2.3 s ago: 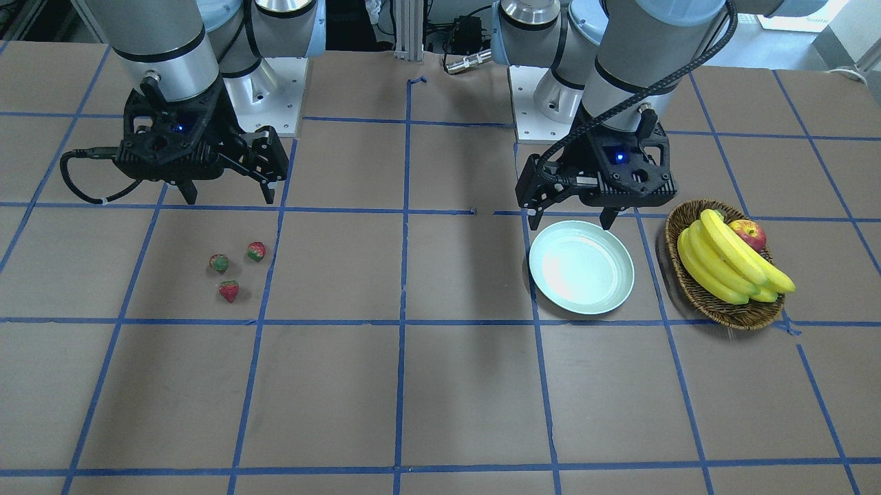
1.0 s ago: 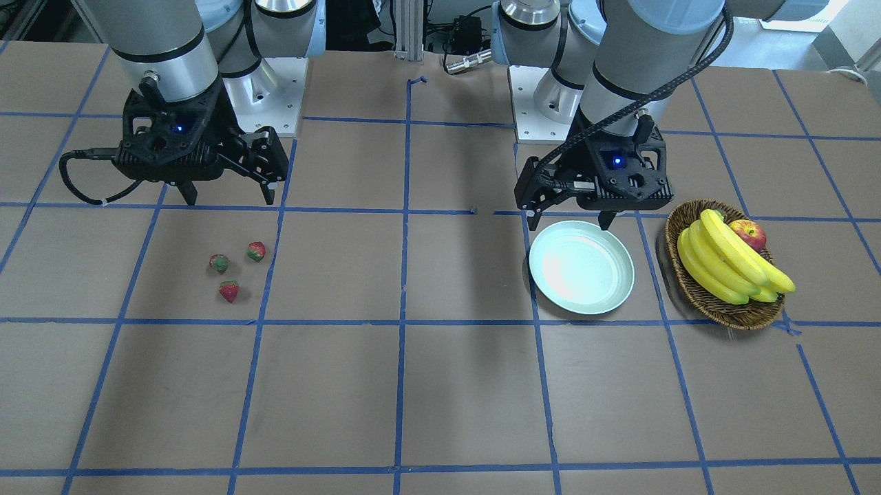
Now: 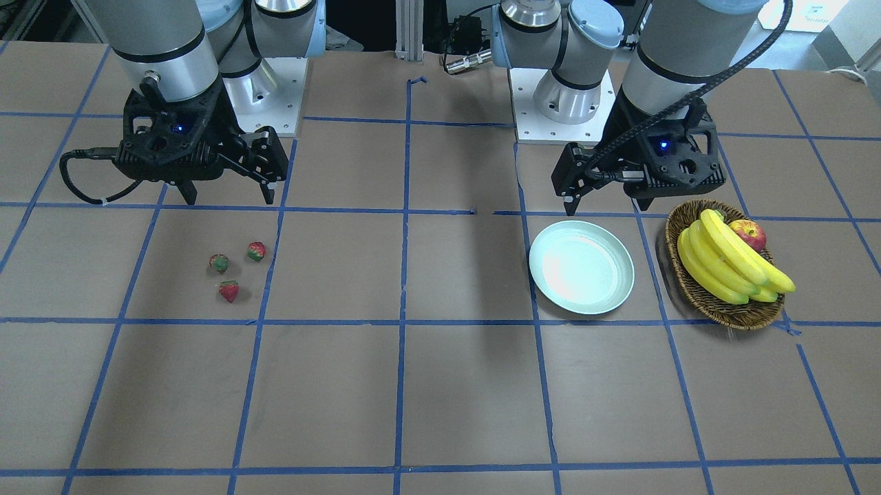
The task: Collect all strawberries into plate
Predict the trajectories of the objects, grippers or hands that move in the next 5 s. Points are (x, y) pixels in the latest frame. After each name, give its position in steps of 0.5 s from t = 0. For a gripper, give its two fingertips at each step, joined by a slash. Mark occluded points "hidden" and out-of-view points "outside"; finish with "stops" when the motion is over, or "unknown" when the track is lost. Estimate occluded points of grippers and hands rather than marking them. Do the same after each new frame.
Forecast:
red strawberry: (229, 292) (229, 292) (229, 292) (229, 292) (229, 292) (229, 292) (229, 292) (230, 292) (244, 290) (255, 289) hidden
robot's right gripper: (269, 199)/(198, 199) (269, 199)/(198, 199) (257, 217)/(189, 216) (231, 252)/(170, 253) (250, 274)/(196, 281) (254, 281)/(203, 289) (253, 283)/(204, 289) (247, 284)/(216, 288) (240, 288)/(222, 290) (284, 287)/(265, 289) (381, 280)/(363, 280)

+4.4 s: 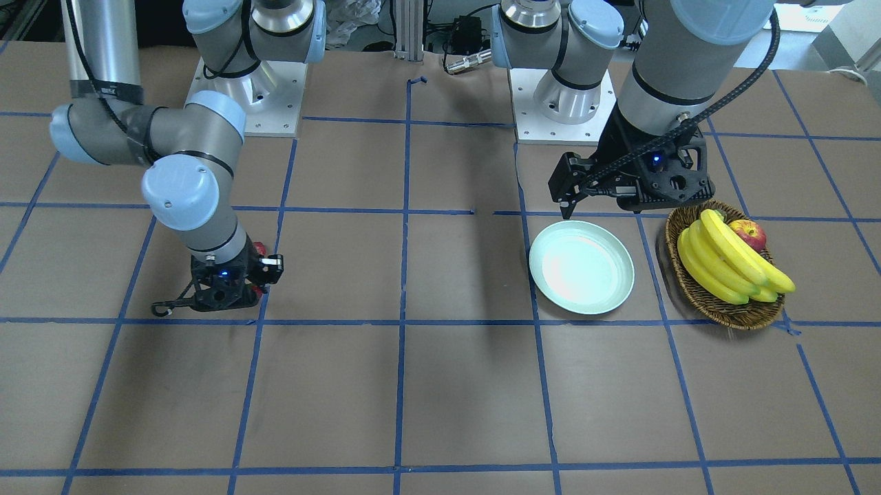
red strawberry: (255, 289) hidden hidden hidden hidden hidden (452, 265) stops
robot's left gripper: (631, 208)/(567, 214) (631, 208)/(567, 214) (630, 208)/(567, 214) (629, 208)/(566, 214) (631, 207)/(567, 213) (639, 202)/(573, 209) (635, 210)/(567, 212) (609, 215)/(540, 206) stops
robot's right gripper: (265, 288)/(247, 290) (351, 282)/(334, 283) (434, 279)/(417, 278) (462, 269)/(446, 269) (460, 258)/(440, 257) (465, 259)/(418, 255) (390, 277)/(337, 268) (325, 285)/(269, 276) (273, 263)/(219, 258) (238, 247)/(187, 245) (230, 245)/(181, 244)

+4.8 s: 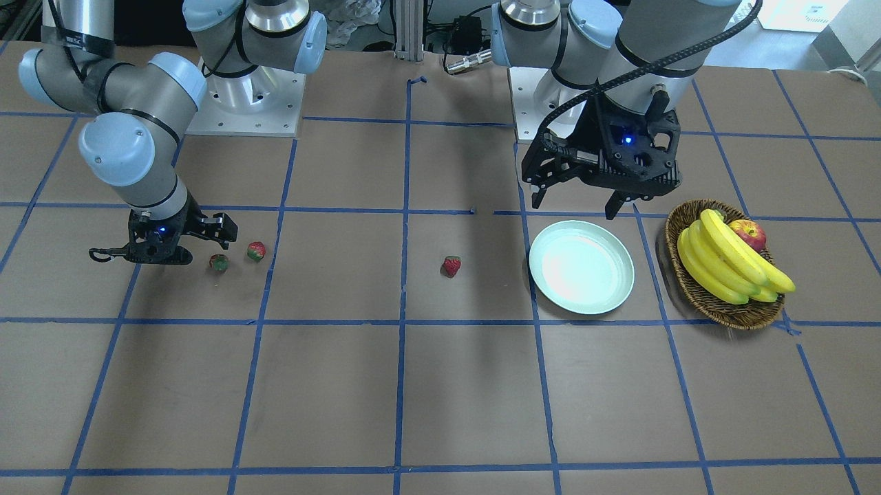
strawberry with large green cap: (219, 263) (219, 263) (219, 263) (217, 265) (212, 269) (230, 275) (269, 278) (333, 275) (397, 272) (423, 271) (420, 271)
robot's right gripper: (226, 246)/(176, 244) (235, 248)/(188, 248) (240, 255)/(193, 258) (235, 258)/(201, 259) (225, 261)/(210, 261) (226, 268)/(210, 269) (289, 276)/(274, 275) (387, 270)/(373, 269) (432, 266)/(419, 265) (446, 261)/(408, 259) (417, 260)/(371, 253)

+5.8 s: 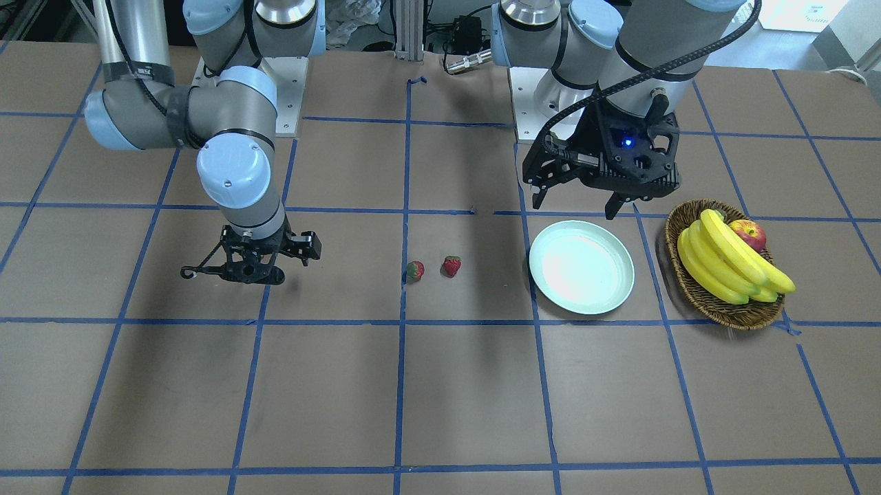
strawberry with small green cap: hidden hidden (256, 252) (256, 252) (276, 252) (335, 254) (401, 248) (456, 243) (467, 252) (478, 261) (483, 266)
robot's right gripper: (305, 260)/(256, 256) (287, 248)/(240, 247) (281, 247)/(241, 247) (277, 246)/(245, 247) (269, 252)/(254, 251) (325, 260)/(310, 260) (417, 242)/(402, 242) (468, 239)/(453, 239) (482, 250)/(468, 250) (496, 255)/(482, 255) (506, 255)/(471, 254)

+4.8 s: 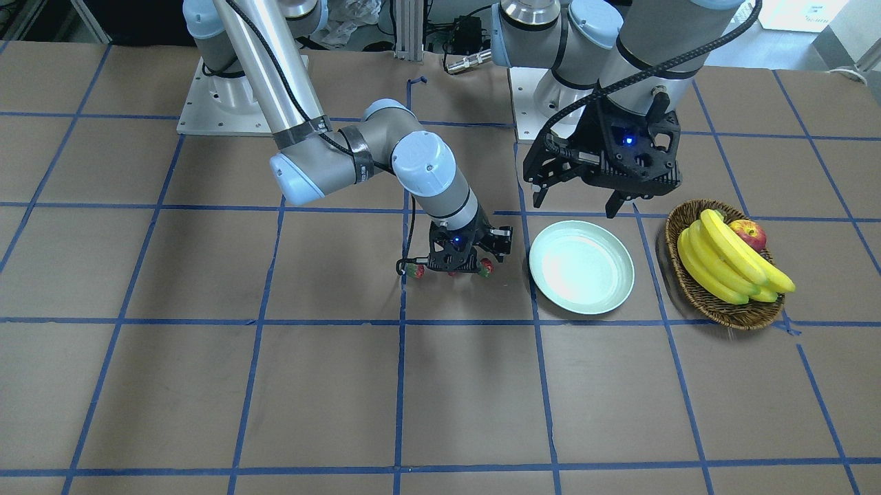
robot's left gripper: (605, 213)/(539, 204) (604, 213)/(538, 204) (607, 213)/(541, 204) (609, 213)/(543, 205) (607, 215)/(541, 207) (604, 216)/(539, 210) (605, 214)/(540, 209) (605, 213)/(540, 208) (601, 217)/(537, 213) (574, 227)/(514, 230) (541, 232)/(491, 249)
robot's right gripper: (498, 256)/(479, 255) (507, 252)/(463, 251) (472, 245)/(422, 238) (374, 251)/(320, 240) (262, 232)/(198, 227) (219, 168)/(147, 162) (216, 177)/(142, 172) stops

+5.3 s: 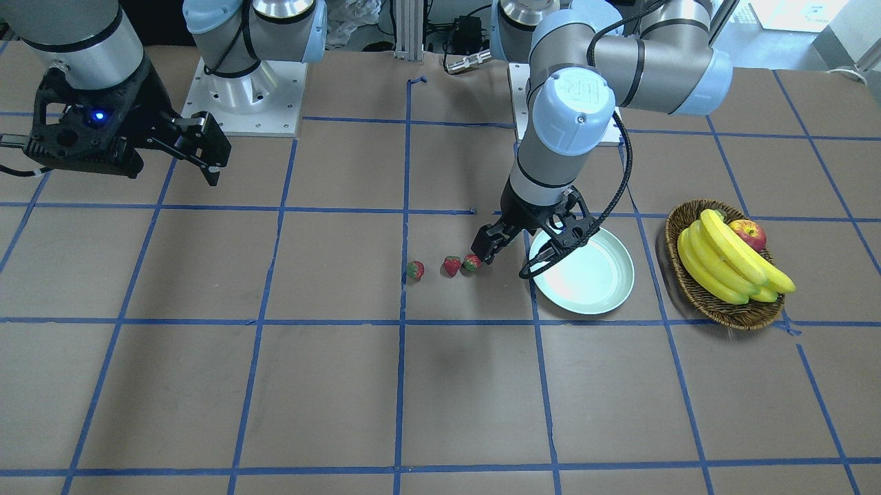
robot's left gripper: (528, 232)/(488, 259) (510, 224)/(485, 262) (498, 223)/(486, 266) (486, 237)/(477, 278) (481, 245)/(472, 286) (477, 243)/(470, 284) (474, 254)/(471, 276) (474, 261)/(472, 269) (486, 261)/(485, 269) (543, 267)/(542, 275) (593, 258)/(591, 267)

